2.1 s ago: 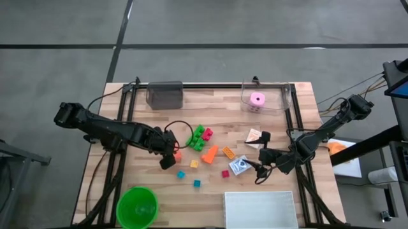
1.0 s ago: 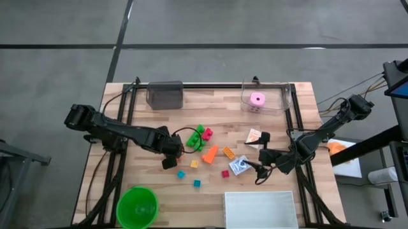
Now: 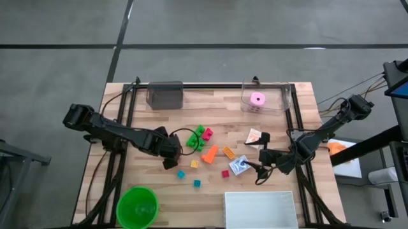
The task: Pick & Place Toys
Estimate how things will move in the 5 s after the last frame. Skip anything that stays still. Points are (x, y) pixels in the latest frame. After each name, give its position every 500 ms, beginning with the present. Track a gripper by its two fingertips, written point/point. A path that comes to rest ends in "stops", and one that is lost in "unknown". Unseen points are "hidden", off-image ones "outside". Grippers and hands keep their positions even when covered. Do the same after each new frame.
orange foam die: hidden hidden hidden (196, 132) (212, 118) (235, 98) (246, 92) (252, 91) (256, 88) (256, 85) (256, 85)
robot's left gripper: (169, 140)/(173, 153) (170, 142)/(173, 151) (179, 139)/(181, 145) (189, 129)/(191, 134) (210, 117)/(211, 122) (232, 94)/(234, 99) (244, 88)/(246, 92) (243, 85)/(246, 91) (242, 84)/(247, 94) (245, 89)/(248, 101) (220, 119)/(219, 133)
robot's right gripper: (243, 160)/(245, 145) (243, 160)/(245, 145) (242, 161)/(244, 145) (247, 159)/(248, 142) (247, 139)/(252, 125) (253, 131)/(259, 116) (254, 133)/(259, 117) (254, 133)/(259, 118) (254, 133)/(259, 118) (253, 135)/(258, 119) (250, 140)/(255, 125)

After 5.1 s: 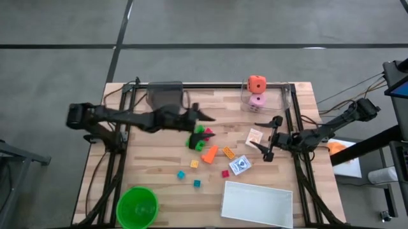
long green brick: (195, 136) (195, 136) (195, 136) (195, 136) (195, 136) (195, 136) (192, 136) (190, 136) (196, 134) (203, 131) (181, 99)
robot's left gripper: (214, 120)/(214, 134) (197, 122)/(203, 132) (194, 127)/(201, 137) (192, 127)/(199, 137) (192, 126)/(200, 135) (191, 122)/(199, 131) (191, 125)/(199, 134) (194, 130)/(197, 134) (202, 126)/(204, 131) (210, 129)/(211, 134) (186, 93)/(190, 96)

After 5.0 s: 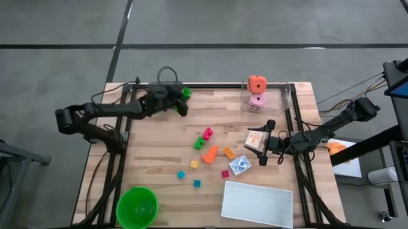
long green brick: (181, 99) (172, 93) stops
small green brick: (200, 143) (200, 143) (200, 143) (200, 143) (200, 143) (200, 143) (200, 143) hidden hidden (201, 139) (205, 137)
robot's left gripper: (186, 93)/(190, 96) (174, 87)/(178, 89) (168, 85)/(178, 90) (177, 86)/(186, 93) (194, 103)/(200, 113) (194, 122)/(200, 132) (196, 130)/(202, 140) (195, 135)/(202, 145) (195, 139)/(198, 143) (198, 140)/(199, 144) (213, 136)/(214, 141)

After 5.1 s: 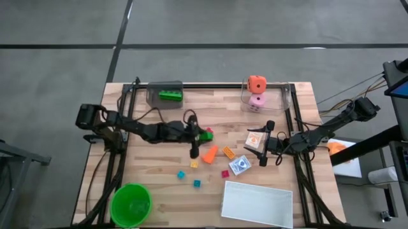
small green brick: (206, 136) (186, 103) (176, 98) (169, 101) stops
pink brick: (207, 134) (207, 134) (207, 134) (207, 134) (207, 134) (207, 134) (207, 134) (207, 134) (207, 133) (206, 130) (201, 122)
robot's left gripper: (211, 133)/(212, 138) (189, 98)/(193, 101) (178, 90)/(182, 92) (173, 89)/(184, 93) (193, 97)/(202, 105) (199, 119)/(207, 128) (205, 125)/(212, 134) (201, 130)/(209, 138) (202, 132)/(206, 136) (208, 132)/(210, 137) (201, 125)/(204, 130)

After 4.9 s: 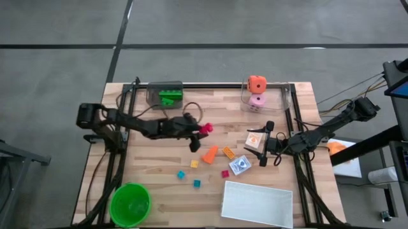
pink brick: (206, 128) (183, 102) (173, 96) (176, 97) (174, 99) stops
robot's left gripper: (206, 129)/(207, 134) (179, 102)/(184, 105) (172, 98)/(177, 100) (169, 96)/(179, 100) (186, 109)/(193, 117) (192, 134)/(198, 142) (204, 138)/(211, 147) (206, 141)/(213, 151) (209, 144)/(216, 154) (209, 145)/(216, 155) (210, 148)/(217, 158)

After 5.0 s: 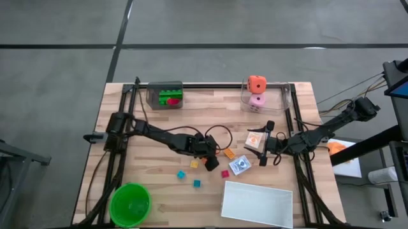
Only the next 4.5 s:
large orange brick: (210, 156) (208, 151) (205, 146) (200, 137) (181, 107) (170, 89) stops
robot's left gripper: (210, 148)/(217, 158) (207, 148)/(212, 156) (205, 144)/(207, 150) (202, 131)/(204, 137) (179, 98)/(184, 101) (168, 91)/(174, 93) (165, 90)/(177, 93) (191, 106)/(197, 116) (195, 126)/(198, 140) (189, 123)/(193, 136)
robot's right gripper: (244, 146)/(247, 131) (244, 146)/(247, 131) (244, 146)/(247, 131) (244, 147)/(247, 131) (244, 146)/(247, 131) (244, 146)/(247, 131) (244, 146)/(247, 131) (244, 147)/(247, 132) (236, 149)/(239, 134) (225, 150)/(230, 138)

